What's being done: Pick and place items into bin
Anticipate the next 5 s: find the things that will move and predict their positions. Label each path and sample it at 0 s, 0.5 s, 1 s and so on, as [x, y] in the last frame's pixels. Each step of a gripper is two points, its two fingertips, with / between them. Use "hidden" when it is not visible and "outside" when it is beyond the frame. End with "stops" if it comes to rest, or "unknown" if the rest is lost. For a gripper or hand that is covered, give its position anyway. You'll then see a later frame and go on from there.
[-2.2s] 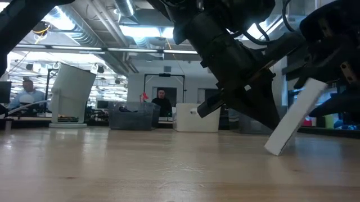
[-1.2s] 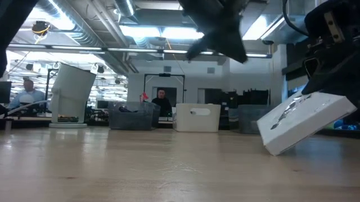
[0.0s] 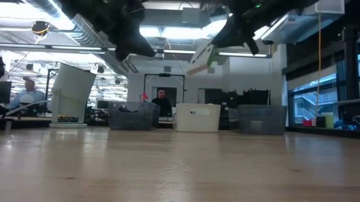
white cardboard box: [202, 58] [193, 88] [191, 102] hidden hidden hidden hidden hidden hidden hidden hidden
robot's left gripper: [154, 56]/[154, 56] [147, 59]/[147, 59] [147, 58]/[147, 58] [148, 61]/[148, 61] [148, 63]/[148, 63] [164, 26]/[164, 26] [143, 7]/[143, 7] [115, 23]/[115, 23] [97, 20]/[97, 19] [93, 34]/[93, 34] [92, 47]/[92, 47]
robot's right gripper: [212, 45]/[214, 47] [197, 70]/[199, 72] [192, 90]/[194, 92] [193, 94]/[196, 98] [207, 74]/[211, 79] [243, 39]/[243, 40] [265, 27]/[265, 27] [254, 33]/[254, 33] [248, 44]/[248, 45] [245, 41]/[245, 42] [246, 42]/[246, 42]

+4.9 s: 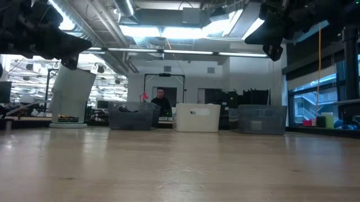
robot's right gripper: [245, 41]/[245, 41] [257, 48]/[257, 48] [288, 32]/[288, 32] [294, 26]/[294, 26] [291, 50]/[290, 51] stops

